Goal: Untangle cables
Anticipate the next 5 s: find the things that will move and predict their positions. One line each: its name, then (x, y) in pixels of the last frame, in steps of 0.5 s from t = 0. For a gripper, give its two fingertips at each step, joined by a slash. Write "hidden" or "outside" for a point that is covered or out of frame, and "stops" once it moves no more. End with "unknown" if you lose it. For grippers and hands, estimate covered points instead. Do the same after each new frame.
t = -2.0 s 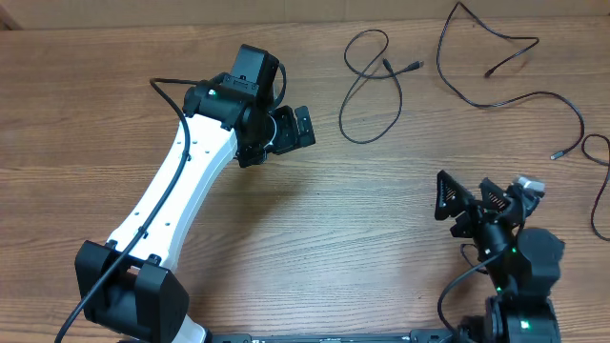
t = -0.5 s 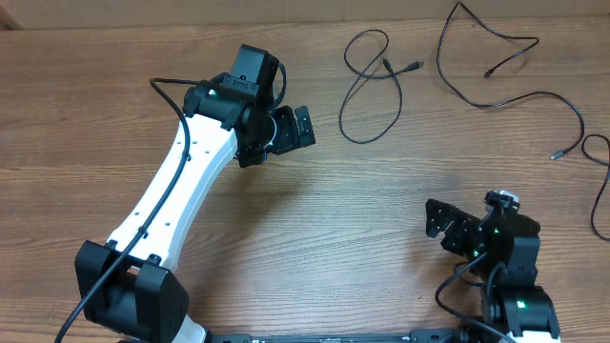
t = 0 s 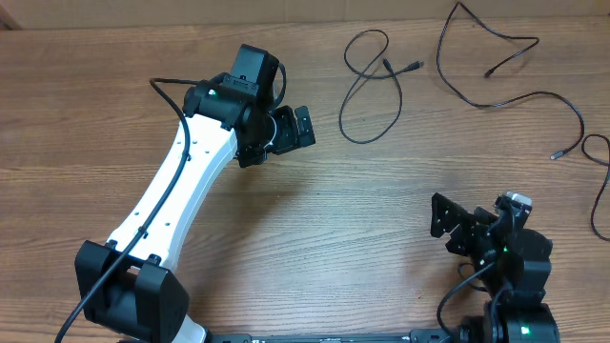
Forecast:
robot's left gripper: (268, 154)/(312, 138) (268, 154)/(312, 138) (268, 154)/(312, 138) (268, 154)/(312, 138) (268, 154)/(312, 138) (268, 154)/(312, 138) (268, 154)/(312, 138) (268, 154)/(312, 138) (268, 154)/(312, 138) (273, 139)/(317, 124) (219, 123)/(262, 105)
robot's right gripper: (436, 197)/(473, 209) (436, 198)/(475, 203) (449, 197)/(490, 201) (455, 185)/(496, 185) (444, 187)/(484, 187) (438, 190)/(479, 192) (438, 191)/(482, 191) stops

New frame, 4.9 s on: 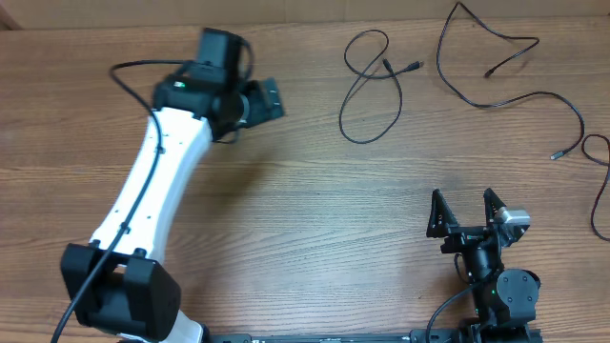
robot's left gripper: (228, 122)/(272, 104) (203, 100)/(254, 88) (193, 152)/(243, 146) (164, 192)/(219, 186) (169, 220)/(223, 213) (169, 231)/(222, 224) (139, 257)/(195, 249) (133, 282)/(190, 277) (140, 292)/(195, 286) (132, 277)/(189, 273) (137, 205)/(192, 204)

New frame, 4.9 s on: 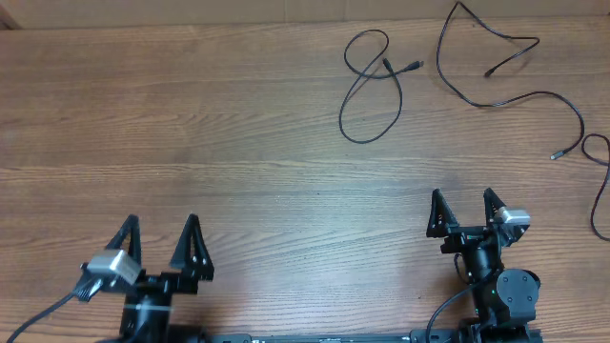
robot's left gripper: (137, 213)/(192, 212) (156, 191)/(206, 189) (171, 205)/(222, 208) (171, 205)/(222, 208) (171, 205)/(222, 208) (171, 205)/(222, 208) (163, 195)/(218, 198) (163, 193)/(218, 196) (170, 200)/(222, 203) (160, 202)/(212, 202) (160, 202)/(212, 202)

